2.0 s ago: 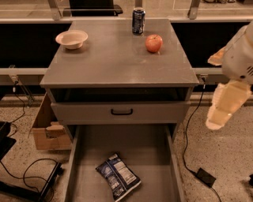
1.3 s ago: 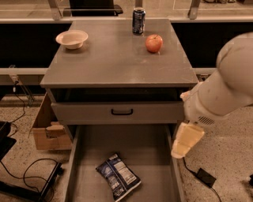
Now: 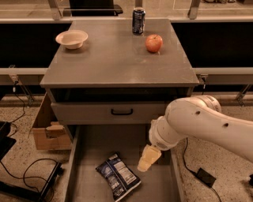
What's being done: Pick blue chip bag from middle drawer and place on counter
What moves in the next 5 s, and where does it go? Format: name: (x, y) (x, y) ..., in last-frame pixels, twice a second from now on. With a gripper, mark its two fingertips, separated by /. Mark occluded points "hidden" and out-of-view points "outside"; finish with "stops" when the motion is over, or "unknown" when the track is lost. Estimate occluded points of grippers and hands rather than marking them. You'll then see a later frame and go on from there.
blue chip bag: (119, 176) (119, 176) (119, 176) (119, 176) (118, 176) (117, 176) (116, 176) (116, 176) (115, 174) (113, 167) (111, 153)
robot gripper: (142, 169)/(152, 123) (128, 177)/(140, 134) (118, 180)/(131, 142) (112, 182)/(124, 148) (109, 182)/(121, 154) (109, 180)/(117, 163) (110, 179)/(115, 168) (110, 179)/(115, 169) (110, 175)/(114, 166) (109, 166)/(113, 158) (106, 152)/(110, 144)

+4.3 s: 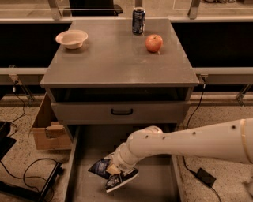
blue chip bag: (114, 171) (112, 157) (108, 134) (101, 101) (91, 65) (86, 41) (89, 37) (88, 38) (88, 53) (89, 67) (89, 67)
robot gripper: (109, 171)/(114, 163) (107, 157)/(111, 149) (101, 132)/(106, 124) (93, 98)/(99, 90) (82, 60)/(89, 53) (78, 37)/(84, 31) (83, 34)/(89, 28) (82, 35)/(87, 30) (79, 39)/(88, 29) (75, 45)/(90, 27) (70, 52)/(91, 21)

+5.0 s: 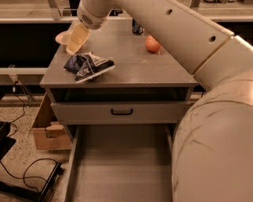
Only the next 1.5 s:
robot gripper: (70, 52)/(91, 21) (84, 29)/(106, 5) (110, 25)/(128, 0) (131, 30)/(146, 0)

